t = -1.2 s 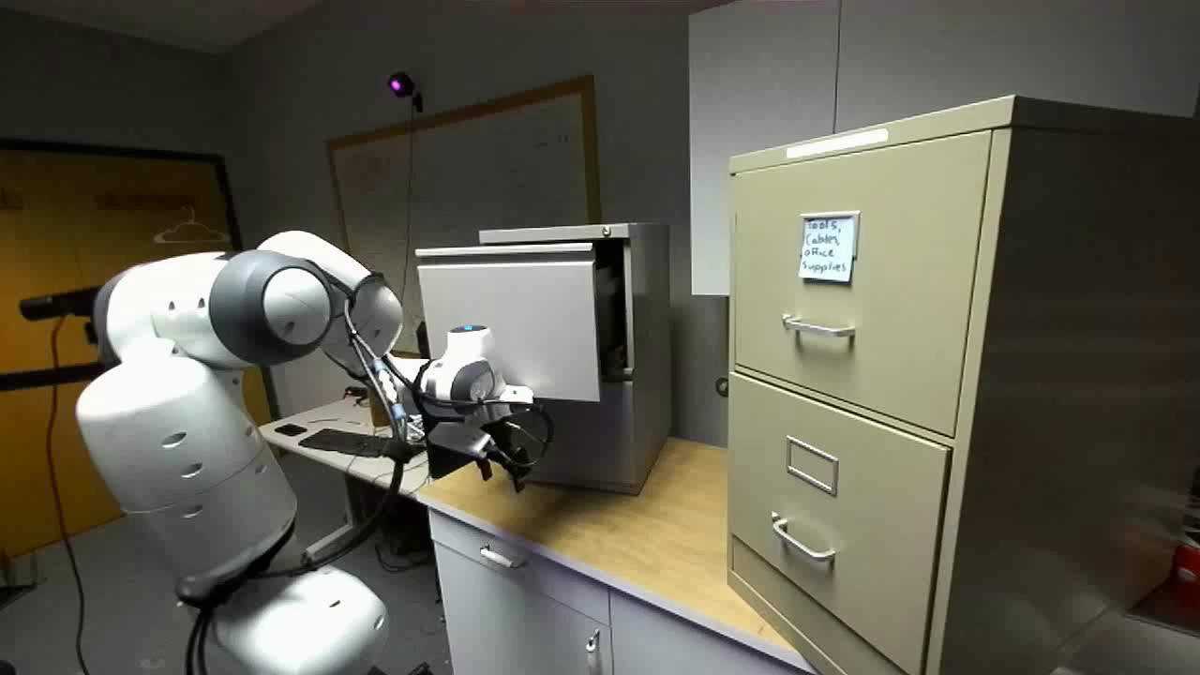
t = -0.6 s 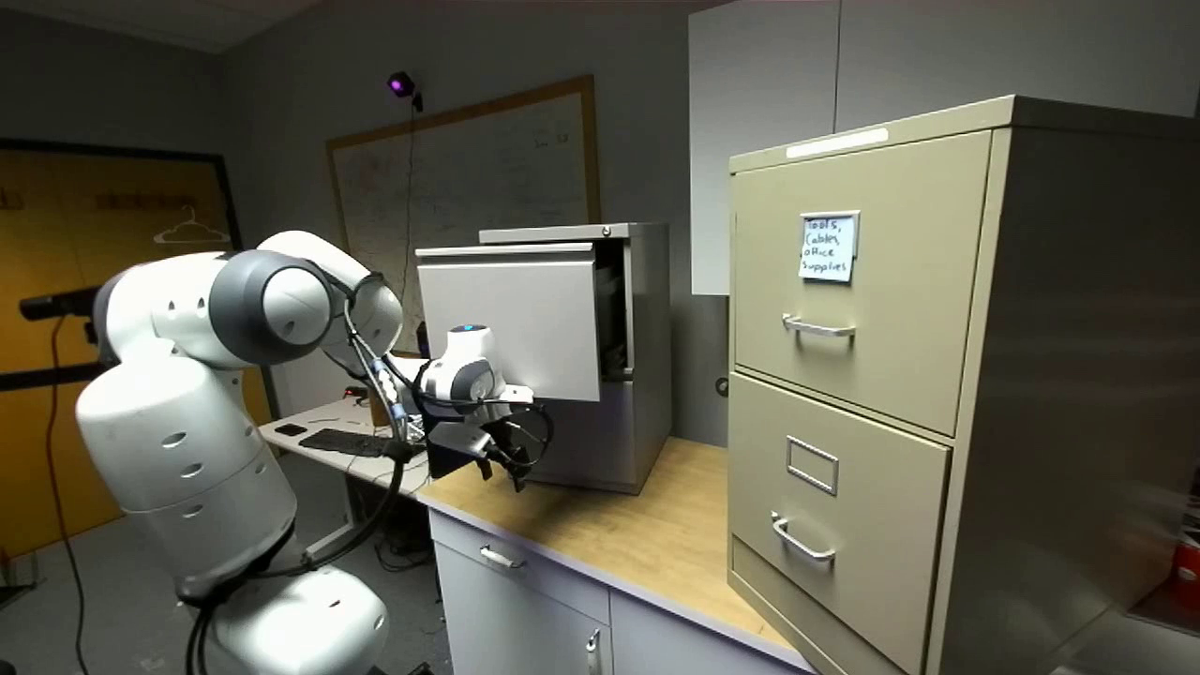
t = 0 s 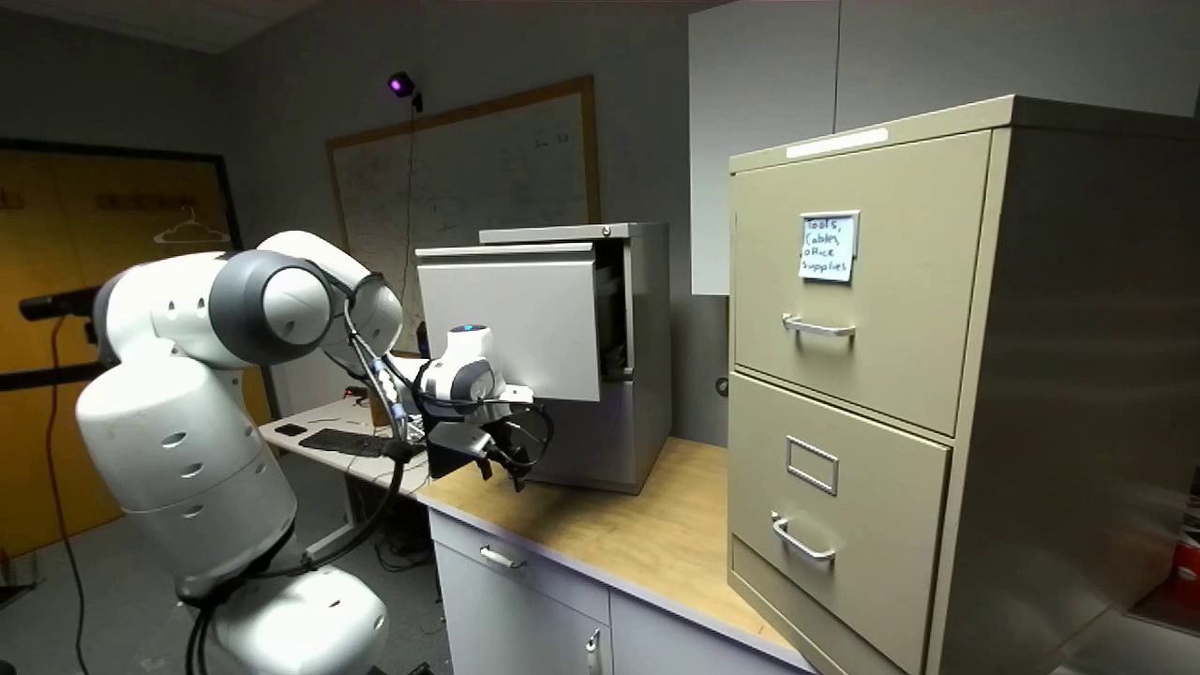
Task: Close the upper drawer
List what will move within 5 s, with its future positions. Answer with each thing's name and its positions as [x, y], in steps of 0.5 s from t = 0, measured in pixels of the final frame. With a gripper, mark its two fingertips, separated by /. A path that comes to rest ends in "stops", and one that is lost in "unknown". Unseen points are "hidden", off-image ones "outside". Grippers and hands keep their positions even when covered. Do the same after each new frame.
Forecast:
gray upper cabinet drawer: [521, 324] [521, 324] [521, 324] [521, 324] [521, 324] [521, 324] [521, 324] [521, 324] [524, 323] [531, 319] [543, 313]
gripper: [520, 489]/[489, 479] [520, 489]/[489, 479] [520, 489]/[489, 479] [521, 489]/[491, 479] [536, 488]/[507, 475] [543, 476]/[519, 464] [535, 436]/[527, 433] [518, 385]/[517, 385] [517, 352]/[517, 352] [525, 332]/[524, 332] [527, 313]/[526, 313]

